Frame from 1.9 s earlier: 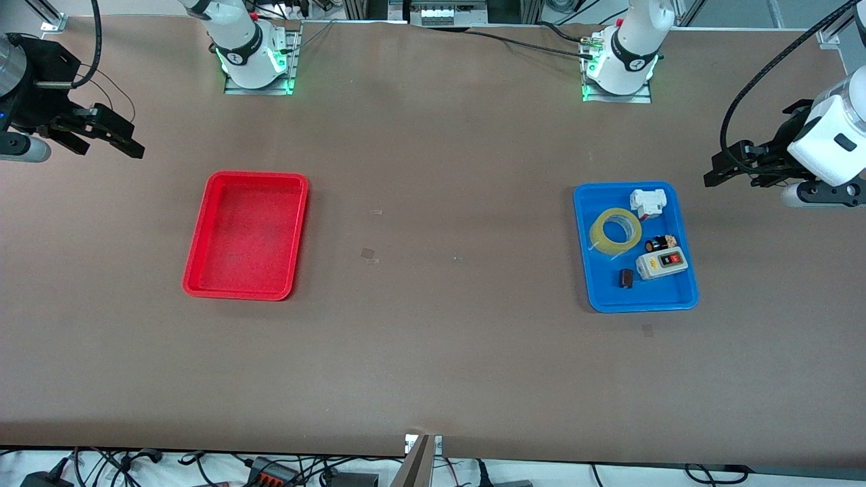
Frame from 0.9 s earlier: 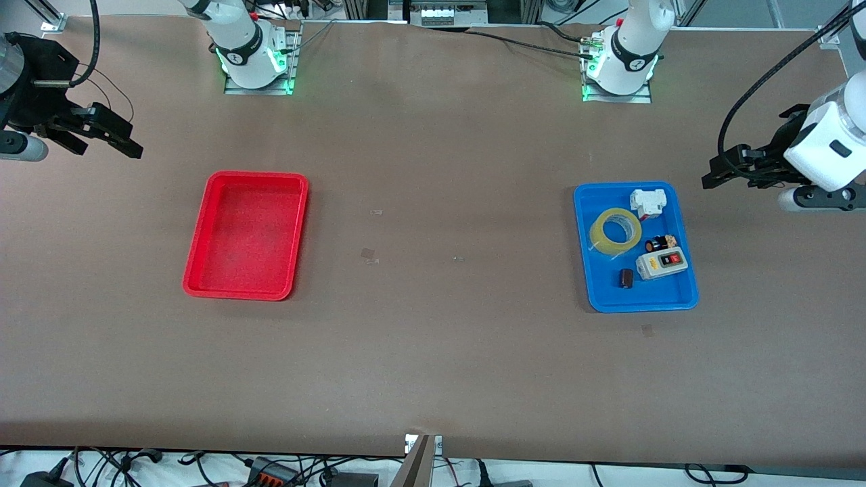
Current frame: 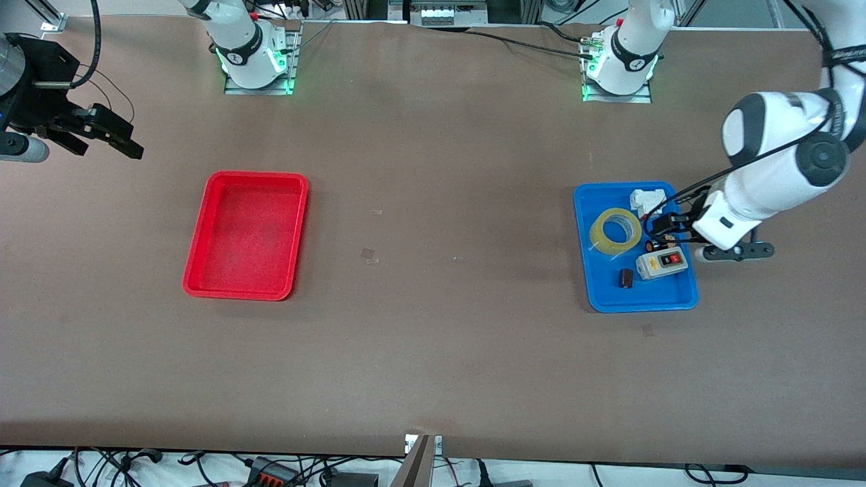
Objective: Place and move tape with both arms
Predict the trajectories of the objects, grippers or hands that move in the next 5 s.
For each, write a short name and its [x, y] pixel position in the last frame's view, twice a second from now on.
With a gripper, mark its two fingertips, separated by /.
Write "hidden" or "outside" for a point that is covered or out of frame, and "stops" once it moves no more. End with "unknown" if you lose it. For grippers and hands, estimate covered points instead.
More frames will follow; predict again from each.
yellow tape roll: [616, 231] [616, 231] [616, 231] [616, 231] [618, 233] [591, 224] [517, 214] [438, 207] [421, 216] stops
robot's left gripper: [656, 234]/[696, 232] [631, 234]/[666, 232] [618, 234]/[651, 233] [620, 234]/[642, 233] [627, 234]/[636, 234] [619, 225]/[628, 225] [516, 200]/[525, 200] [452, 203]/[461, 202] [432, 213]/[442, 211] [432, 225]/[463, 218] [488, 240]/[524, 228]
robot's right gripper: [78, 146]/[133, 151] [79, 146]/[133, 151] [79, 146]/[133, 151] [79, 146]/[133, 151] [79, 146]/[133, 151] [79, 146]/[133, 151] [79, 146]/[133, 151] [78, 147]/[132, 152] [80, 149]/[134, 154] [82, 150]/[136, 155] [160, 175]/[210, 178]

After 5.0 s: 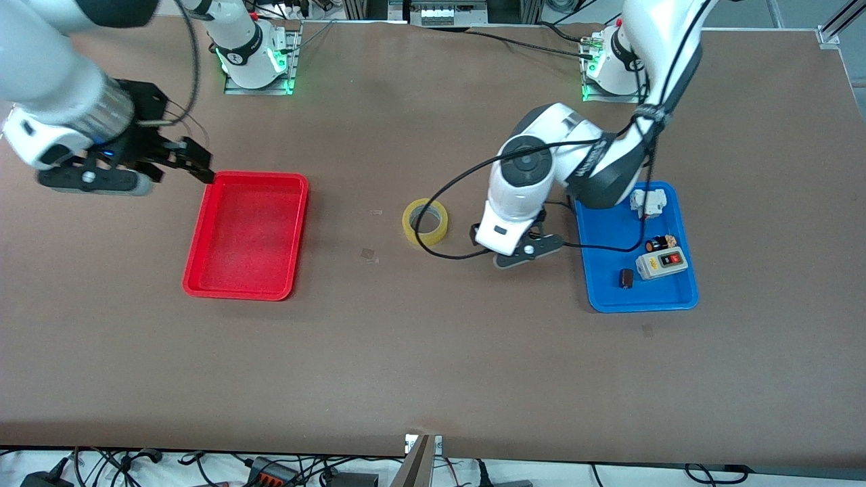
yellow tape roll: [425, 222] [425, 222] [425, 222] [425, 222] [425, 222] [425, 222] [425, 222] [426, 226] [393, 229] [327, 227] [291, 228]
robot's left gripper: [484, 240]/[520, 228] [562, 237]/[604, 218] [656, 228]/[704, 213] [744, 199]/[795, 191] [721, 181]/[773, 181] [719, 184]/[772, 187] [713, 172]/[766, 176] [716, 160]/[770, 164] [724, 164]/[779, 167] stops
robot's right gripper: [152, 173]/[203, 176] [253, 198]/[299, 200] [321, 202]/[363, 204] [362, 209]/[400, 209] [383, 214]/[419, 214] [391, 219]/[425, 218] [394, 223]/[421, 222] [404, 227]/[412, 226] [369, 231]/[377, 231] [298, 229]/[306, 230] [231, 226]/[240, 227]

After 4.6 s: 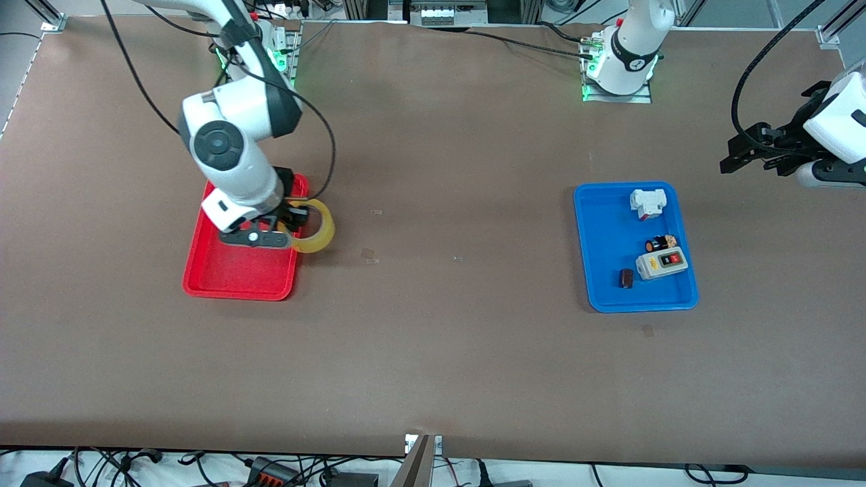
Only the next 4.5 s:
yellow tape roll: [310, 226] [285, 229] [261, 232] stops
robot's right gripper: [279, 226]/[288, 227] [219, 228]/[227, 228] [230, 236]/[237, 235] [231, 238]/[244, 237] [194, 246]/[231, 245] [125, 222]/[173, 225] [101, 176]/[154, 182] [112, 141]/[167, 148] stops

